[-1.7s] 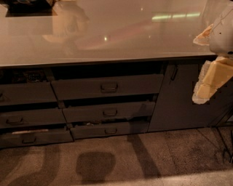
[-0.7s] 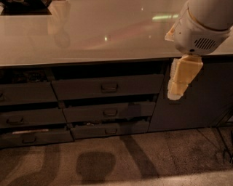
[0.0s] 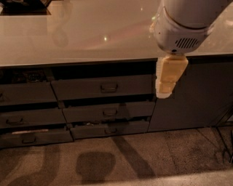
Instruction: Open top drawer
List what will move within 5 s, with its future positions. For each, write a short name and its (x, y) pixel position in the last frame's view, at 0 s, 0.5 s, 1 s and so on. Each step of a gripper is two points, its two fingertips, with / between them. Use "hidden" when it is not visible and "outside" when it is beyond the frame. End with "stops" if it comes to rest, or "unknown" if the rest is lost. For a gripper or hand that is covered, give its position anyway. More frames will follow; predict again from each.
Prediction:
robot gripper: (151, 31)/(163, 97) (154, 17)/(166, 83) (162, 19)/(169, 80) (162, 37)/(166, 87) (155, 47)/(160, 92) (146, 53)/(153, 95) (141, 57)/(149, 97) (138, 59)/(147, 98) (138, 62)/(147, 100) (138, 64)/(148, 101) (138, 65)/(147, 102)

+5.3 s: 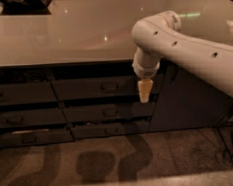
robot gripper: (133, 65)/(144, 102) (136, 65)/(147, 101) (135, 65)/(148, 100) (133, 64)/(147, 99) (134, 66)/(148, 100) (136, 70)/(150, 102) (139, 74)/(153, 104) (139, 69)/(153, 98) stops

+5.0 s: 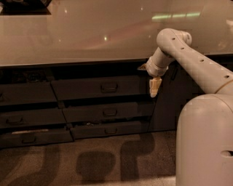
robot gripper: (138, 69)/(153, 97) (140, 72)/(154, 99) (139, 74)/(154, 102) (136, 75)/(153, 104) (134, 75)/(153, 105) (134, 75)/(153, 104) (134, 74)/(150, 102) (134, 74)/(144, 95) (134, 74)/(141, 91) (134, 74)/(141, 89) (134, 74)/(141, 89)

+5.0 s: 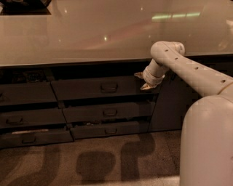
robot gripper: (134, 74)/(141, 89) (143, 79)/(146, 87) (148, 91)/(149, 96) (149, 105)/(150, 109) (148, 109)/(149, 112) (147, 106)/(152, 116) (142, 95)/(161, 126) (142, 80)/(161, 112) (141, 80)/(160, 112) stops

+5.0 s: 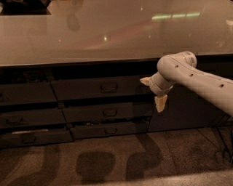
robot gripper: (140, 80)/(159, 112) (142, 79)/(158, 112) (144, 78)/(156, 113) (146, 73)/(157, 105) (148, 69)/(158, 100) (150, 70)/(160, 100) (151, 71)/(161, 100) (150, 72)/(160, 100) (150, 73)/(159, 98) (151, 73)/(156, 91) (151, 73)/(153, 84)

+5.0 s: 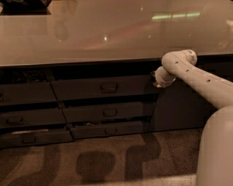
gray drawer with handle: (107, 87) (107, 87) (107, 87) (107, 88) (107, 89) (107, 90) (107, 91) (108, 92) (107, 93) (107, 94) (108, 95)
robot gripper: (151, 73)/(153, 84) (151, 73)/(153, 84) (151, 74)/(153, 84) (151, 74)/(154, 84) (152, 75)/(155, 84) (154, 76)/(156, 83) (156, 77)/(158, 82) (156, 78)/(158, 84) (157, 78)/(158, 84) (157, 79)/(158, 85) (158, 80)/(159, 86)

